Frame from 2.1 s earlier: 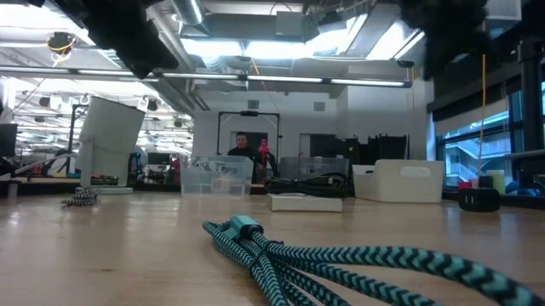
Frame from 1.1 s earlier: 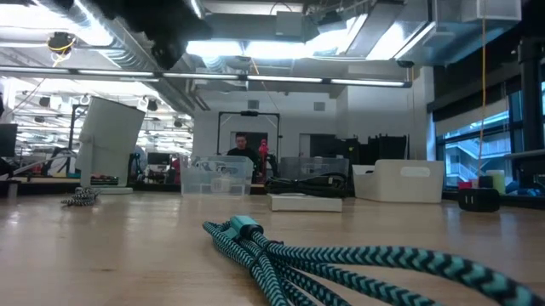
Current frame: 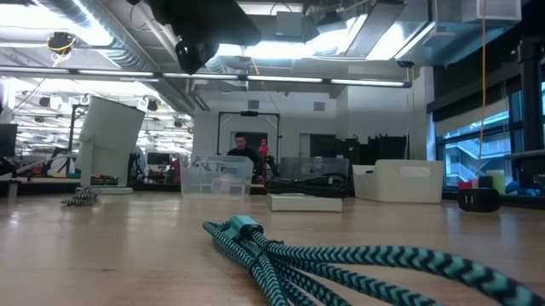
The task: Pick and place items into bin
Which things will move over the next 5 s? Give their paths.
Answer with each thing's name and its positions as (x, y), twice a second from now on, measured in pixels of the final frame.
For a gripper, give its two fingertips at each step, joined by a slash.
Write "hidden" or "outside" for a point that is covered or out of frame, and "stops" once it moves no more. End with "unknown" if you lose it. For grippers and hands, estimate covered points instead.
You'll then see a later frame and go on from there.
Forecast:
flat white cardboard box: hidden hidden (540, 224) (530, 223) (526, 223) (526, 223) (526, 223) (526, 223) (524, 222) (519, 225) (519, 225)
robot's left gripper: (260, 41)/(260, 41) (264, 50)/(264, 50) (270, 55)/(270, 54) (311, 11)/(311, 11) (435, 29)/(435, 29) (471, 54)/(471, 54) (467, 56)/(473, 51) (481, 137)/(501, 123) (483, 182)/(511, 165) (482, 223)/(513, 205) (481, 237)/(511, 221)

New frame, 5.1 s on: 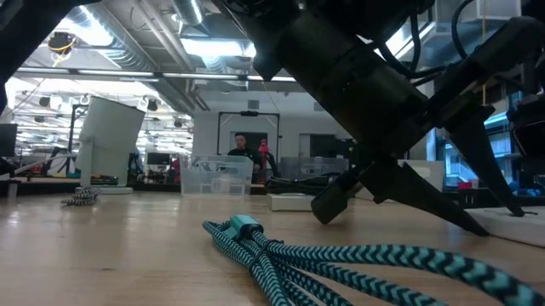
flat white cardboard box: (519, 224) (521, 224) (521, 225) (521, 228) (525, 228) (519, 228) (512, 227) (507, 227) stops
robot's left gripper: (482, 238)/(512, 221) (467, 245)/(496, 230) (460, 248)/(489, 234) (475, 239)/(504, 224) (481, 229)/(508, 213) (461, 225)/(486, 211) (438, 232)/(463, 221) (442, 230)/(462, 222) (445, 228)/(464, 220) stops
robot's right gripper: outside outside outside outside outside outside outside outside (529, 218)/outside (532, 213)/(543, 232) (539, 224)/(540, 225)

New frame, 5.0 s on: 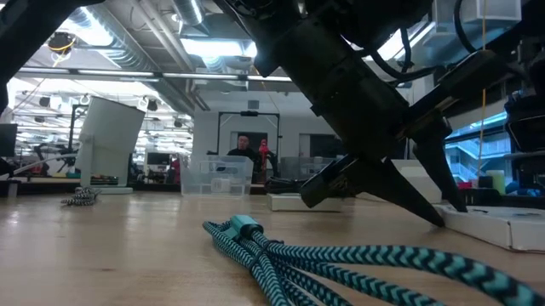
flat white cardboard box: (502, 226) (499, 217) (489, 181) (484, 113) (401, 70) (348, 71) (313, 102) (306, 146) (309, 164) stops
robot's left gripper: (446, 226)/(465, 218) (431, 146)/(447, 136) (397, 106)/(411, 96) (326, 66)/(333, 61) (261, 99)/(262, 99) (202, 84)/(202, 83) (205, 88)/(205, 87) (205, 94)/(205, 94) stops
robot's right gripper: (539, 224)/(540, 225) outside outside (513, 113)/(513, 113) (431, 63)/(431, 63) (351, 64)/(351, 64) (321, 98)/(321, 98) (319, 139)/(319, 139) (320, 155)/(320, 155) stops

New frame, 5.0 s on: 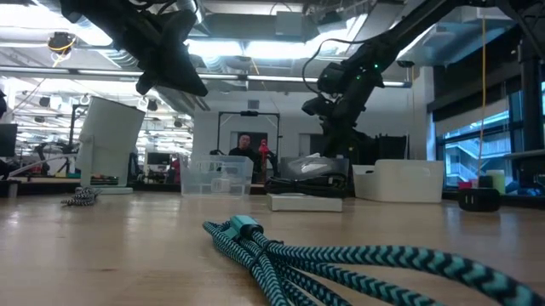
robot's left gripper: (207, 95)/(207, 94) (207, 94)/(207, 94) (207, 94)/(207, 94) (207, 94)/(207, 94) (208, 89)/(208, 89) (199, 71)/(199, 71) (180, 104)/(180, 104) (114, 147)/(121, 148) (83, 169)/(111, 175) (63, 196)/(94, 202) (77, 206)/(90, 208)
robot's right gripper: (321, 156)/(321, 156) (320, 156)/(325, 158) (326, 125)/(329, 127) (352, 80)/(354, 82) (402, 86)/(403, 87) (450, 122)/(450, 122) (509, 140)/(509, 141) stops

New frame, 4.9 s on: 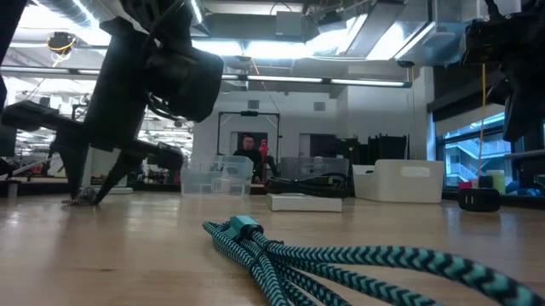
black-and-white braided cable: (82, 197) (96, 184) (211, 90) (288, 62) (364, 56) (348, 19) (352, 14) (351, 9) (350, 8) (351, 16) (359, 32)
robot's left gripper: (71, 205)/(91, 209) (95, 185)/(99, 186) (206, 94)/(209, 94) (275, 72)/(277, 72) (343, 69)/(344, 68) (342, 20)/(342, 18) (347, 16)/(347, 14) (348, 7)/(349, 5) (349, 8)/(349, 5) (346, 16)/(347, 10) (337, 30)/(340, 18)
robot's right gripper: (512, 141)/(511, 142) (512, 141)/(511, 142) (507, 141)/(506, 142) (438, 91)/(438, 92) (395, 47)/(396, 49) (384, 26)/(385, 28) outside/(378, 8) outside/(365, 6) outside/(355, 10) outside/(353, 2) (352, 2)/(353, 5)

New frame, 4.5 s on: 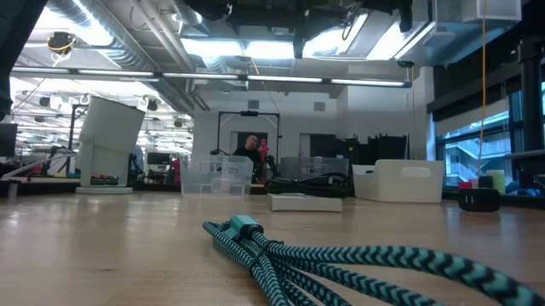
black-and-white braided cable: (351, 16) (359, 32) (369, 56) (385, 117) (397, 162) hidden hidden hidden hidden hidden hidden
robot's left gripper: (346, 16)/(347, 10) (337, 30)/(340, 18) (312, 75)/(317, 68) (275, 113)/(281, 111) (254, 114)/(258, 114) (233, 107)/(235, 108) (229, 105)/(230, 105) (234, 94)/(234, 94) (225, 101)/(225, 101) (222, 58)/(222, 58) (220, 58)/(220, 58)
robot's right gripper: outside/(353, 2) (352, 2)/(353, 5) (368, 40)/(369, 42) (370, 120)/(372, 120) (386, 164)/(387, 164) (390, 174)/(392, 174) (385, 169)/(391, 169) (384, 100)/(390, 102) (385, 39)/(391, 46) (369, 62)/(374, 70) (356, 79)/(358, 90)

